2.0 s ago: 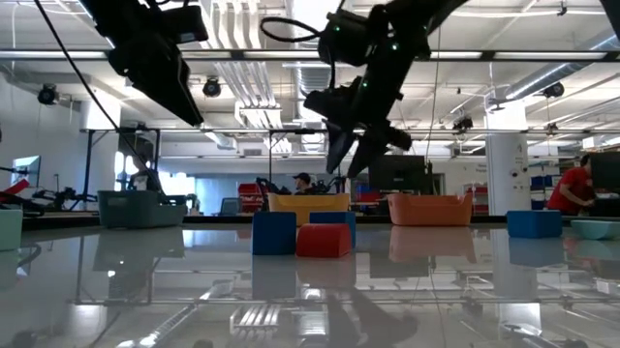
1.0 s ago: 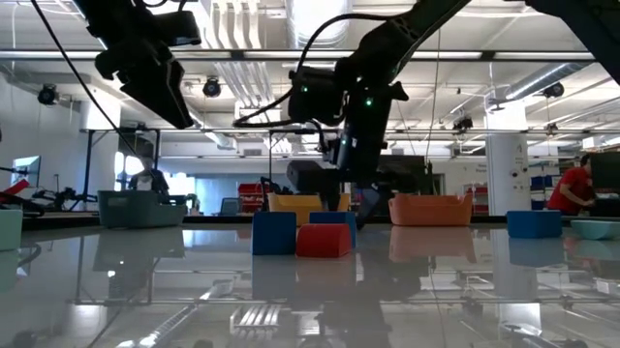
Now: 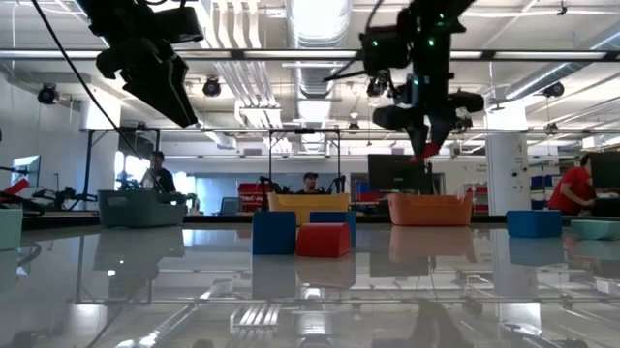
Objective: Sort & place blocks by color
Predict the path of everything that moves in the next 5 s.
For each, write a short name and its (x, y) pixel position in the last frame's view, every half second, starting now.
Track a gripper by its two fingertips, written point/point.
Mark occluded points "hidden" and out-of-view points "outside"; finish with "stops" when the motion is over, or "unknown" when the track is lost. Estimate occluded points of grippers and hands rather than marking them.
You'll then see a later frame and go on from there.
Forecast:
small red block: (424, 152) (443, 175) hidden hidden hidden hidden hidden hidden hidden hidden hidden
long red rectangular block: hidden hidden hidden hidden hidden hidden hidden hidden (6, 150) (129, 55) (226, 24)
robot's left gripper: (192, 120)/(186, 123) (193, 120)/(187, 122) (191, 121)/(191, 120) (133, 174)/(143, 169) outside outside outside outside outside (126, 72)/(129, 67) outside
robot's right gripper: (423, 159)/(434, 156) (435, 181)/(453, 174) (416, 166)/(433, 160) (373, 142)/(381, 142) (366, 75)/(370, 78) (377, 75)/(379, 77) (380, 73)/(382, 74) (380, 73)/(382, 74) (379, 70)/(380, 71) (377, 48)/(375, 51) (379, 42)/(377, 45)

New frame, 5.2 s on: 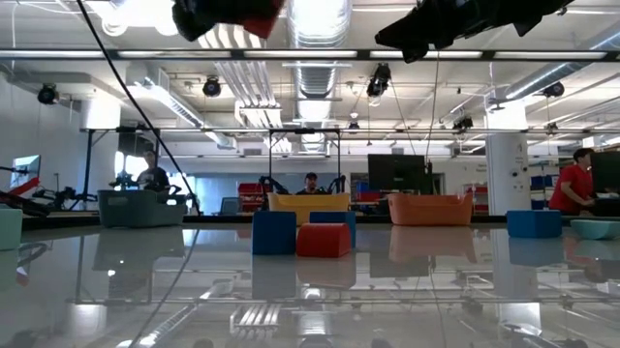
long red rectangular block: (264, 12) (293, 17) (289, 46) (288, 66) (292, 70) (292, 72) (292, 74) (299, 79) (305, 83) (311, 87) (343, 113)
robot's left gripper: (269, 22)/(270, 18) (298, 32)/(297, 28) (291, 82)/(290, 80) (291, 80)/(291, 78) (297, 85)/(296, 83) (297, 88)/(297, 86) (296, 90)/(296, 88) (303, 95)/(304, 92) (315, 94)/(317, 91) (315, 94)/(316, 90) (290, 114)/(293, 105)
robot's right gripper: (379, 35)/(376, 37) (380, 37)/(377, 39) (379, 37)/(377, 39) (365, 27)/(362, 29) (314, 54)/(310, 64) (297, 56)/(294, 70) (295, 57)/(292, 68) (294, 59)/(292, 67) (294, 66)/(293, 71) (294, 69)/(293, 72) (328, 119)/(328, 120)

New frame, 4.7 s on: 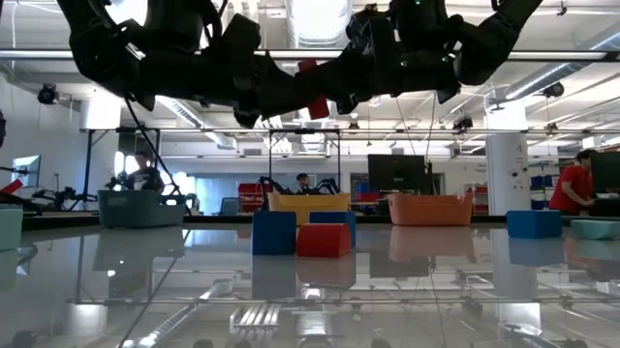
long red rectangular block: (313, 89) (363, 130) (413, 170) hidden hidden hidden hidden hidden hidden hidden hidden
blue block: (332, 229) (332, 229) (332, 229) (332, 229) (332, 229) (332, 229) (332, 229) (332, 229) (333, 229) (334, 229) (223, 178)
robot's left gripper: (312, 100)/(314, 94) (264, 115)/(266, 104) (245, 103)/(248, 88) (247, 125)/(251, 112) (247, 145)/(250, 128) (252, 126)/(248, 104) (314, 146)/(313, 133) (331, 194)/(327, 192) (339, 216)/(335, 214) (338, 221)/(336, 219) (222, 178)/(223, 183)
robot's right gripper: (297, 80)/(297, 83) (374, 141)/(374, 140) (420, 186)/(420, 185) (427, 190)/(428, 186) (421, 136)/(422, 140) (416, 80)/(405, 93) (413, 52)/(397, 64) (423, 53)/(408, 66) (422, 59)/(407, 72) (422, 59)/(407, 72) (409, 42)/(395, 54)

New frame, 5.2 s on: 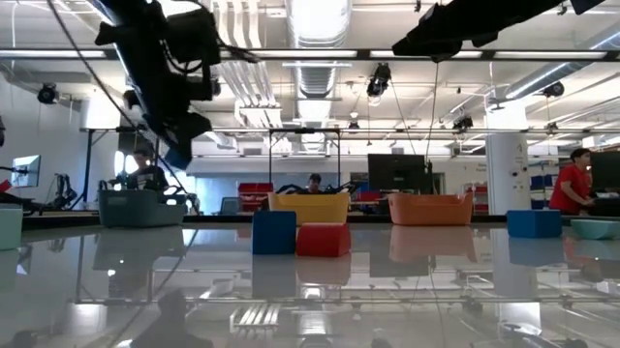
robot's left gripper: (180, 151)/(186, 156) (145, 179)/(152, 184) (128, 188)/(138, 196) (153, 176)/(164, 180) (182, 141)/(194, 137) (180, 142)/(194, 128) (151, 157)/(172, 137) outside outside outside outside
robot's right gripper: (407, 38)/(393, 49) (392, 1)/(380, 14) outside outside/(359, 1) (361, 6)/(357, 9) outside/(357, 0) outside stops

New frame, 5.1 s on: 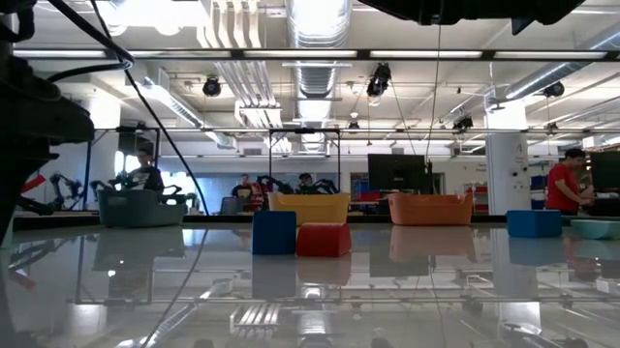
mint green block: (2, 229) (64, 173) (158, 104) (253, 35) (290, 39) (289, 92) (296, 180) hidden hidden hidden hidden
robot's left gripper: outside (87, 184)/(101, 179) (267, 13)/(269, 3) outside (306, 3)/outside (272, 16)/outside (227, 49)/(231, 29) (226, 48)/(231, 28) (227, 51)/(232, 30) (229, 44)/(233, 27) (230, 36)/(233, 25)
robot's right gripper: outside outside/(357, 1) outside/(342, 12) (301, 2)/(289, 19) (286, 2)/(280, 13) (283, 100)/(284, 103) (299, 184)/(303, 183) (301, 181)/(308, 179) (315, 132)/(316, 137) (341, 124)/(334, 139) (358, 207)/(317, 196)

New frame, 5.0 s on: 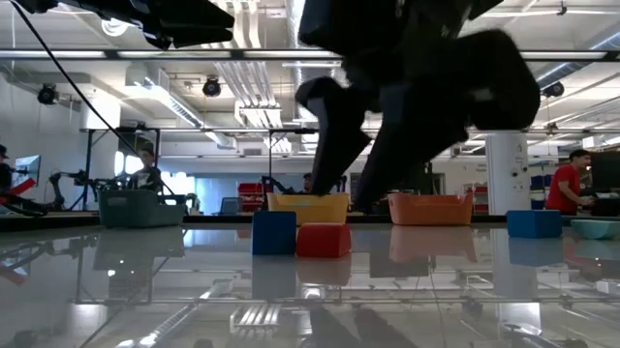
red half-round block: (324, 240) (321, 241) (329, 242) (372, 185) (415, 183) hidden hidden hidden hidden hidden hidden
blue cube: (274, 233) (274, 233) (274, 233) (274, 233) (274, 233) (274, 233) (274, 233) (274, 233) (274, 233) (282, 225) (243, 187)
robot's left gripper: (230, 36)/(233, 25) (230, 37)/(233, 25) (230, 37)/(233, 25) (230, 37)/(233, 26) (230, 38)/(233, 26) (234, 48)/(236, 38) (240, 95)/(240, 80) (262, 180)/(259, 171) (278, 224)/(277, 218) (279, 224)/(279, 222) (245, 171)/(245, 171)
robot's right gripper: (358, 207)/(317, 196) (344, 257)/(302, 247) (342, 257)/(320, 253) (380, 186)/(369, 185) (414, 176)/(416, 174) (408, 189)/(415, 187) (393, 158)/(399, 159) (380, 110)/(383, 115) (387, 116)/(388, 120) (386, 124)/(387, 128) (386, 125)/(388, 129)

